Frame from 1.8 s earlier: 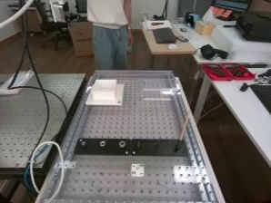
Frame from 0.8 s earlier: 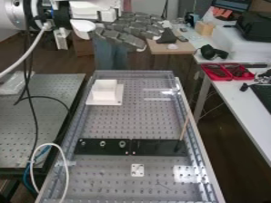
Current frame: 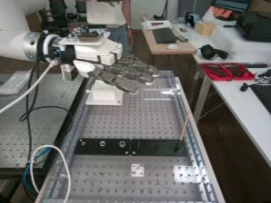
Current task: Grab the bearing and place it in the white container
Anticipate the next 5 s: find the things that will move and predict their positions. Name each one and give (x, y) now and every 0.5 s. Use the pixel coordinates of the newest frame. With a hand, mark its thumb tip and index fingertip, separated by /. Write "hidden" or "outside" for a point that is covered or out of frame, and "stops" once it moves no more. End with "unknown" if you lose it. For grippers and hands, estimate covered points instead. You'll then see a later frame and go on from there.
robot hand: (134, 60)/(158, 75) (134, 93)/(156, 107) (132, 115)/(154, 128) (130, 129)/(153, 141) (132, 130)/(155, 141) (133, 133)/(156, 144) (133, 135)/(155, 147) stops
human hand, gloved on the left: (115, 1)/(123, 0) (118, 13)/(126, 13) (118, 20)/(126, 22) (117, 26)/(124, 27) (119, 27)/(126, 31) (119, 29)/(127, 34) (119, 30)/(127, 35) stops
human hand, bare on the right: (129, 42)/(130, 46) (126, 40)/(127, 43) (122, 38)/(125, 41) (119, 37)/(122, 41) (118, 38)/(121, 41) stops

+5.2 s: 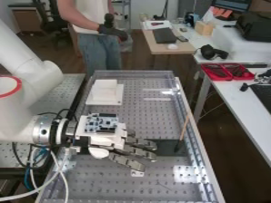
robot hand: (134, 137)/(156, 149) (135, 137)/(157, 148) (135, 137)/(158, 147) (131, 124)/(154, 133) (127, 112)/(151, 119) (121, 92)/(144, 97) (115, 72)/(136, 76) (112, 64)/(131, 67) (112, 62)/(129, 67) (114, 68)/(131, 73) (117, 73)/(132, 79)
human hand, gloved on the left: (120, 31)/(127, 37) (120, 31)/(127, 36) (120, 31)/(127, 36) (117, 23)/(124, 27) (114, 15)/(121, 18) (110, 9)/(117, 12) (106, 6)/(113, 8) (105, 6)/(112, 8) (106, 6)/(113, 9) (107, 5)/(114, 7) (109, 3)/(116, 6)
human hand, bare on the right: (119, 39)/(121, 42) (119, 39)/(121, 42) (119, 39)/(121, 43) (118, 40)/(120, 44) (117, 42)/(119, 46) (116, 41)/(119, 44) (115, 39)/(118, 42) (114, 38)/(116, 41) (113, 37)/(115, 41) (115, 37)/(118, 41) (118, 36)/(122, 40)

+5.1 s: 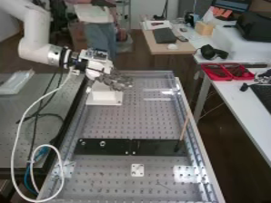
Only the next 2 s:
robot hand: (117, 74)/(133, 81) (134, 39)/(156, 43) (152, 4)/(179, 5) (172, 3)/(201, 4) (179, 3)/(211, 3)
human hand, bare on the right: (119, 36)/(122, 40) (138, 36)/(145, 37) (158, 36)/(167, 34) (156, 34)/(165, 32) (145, 37)/(149, 38)

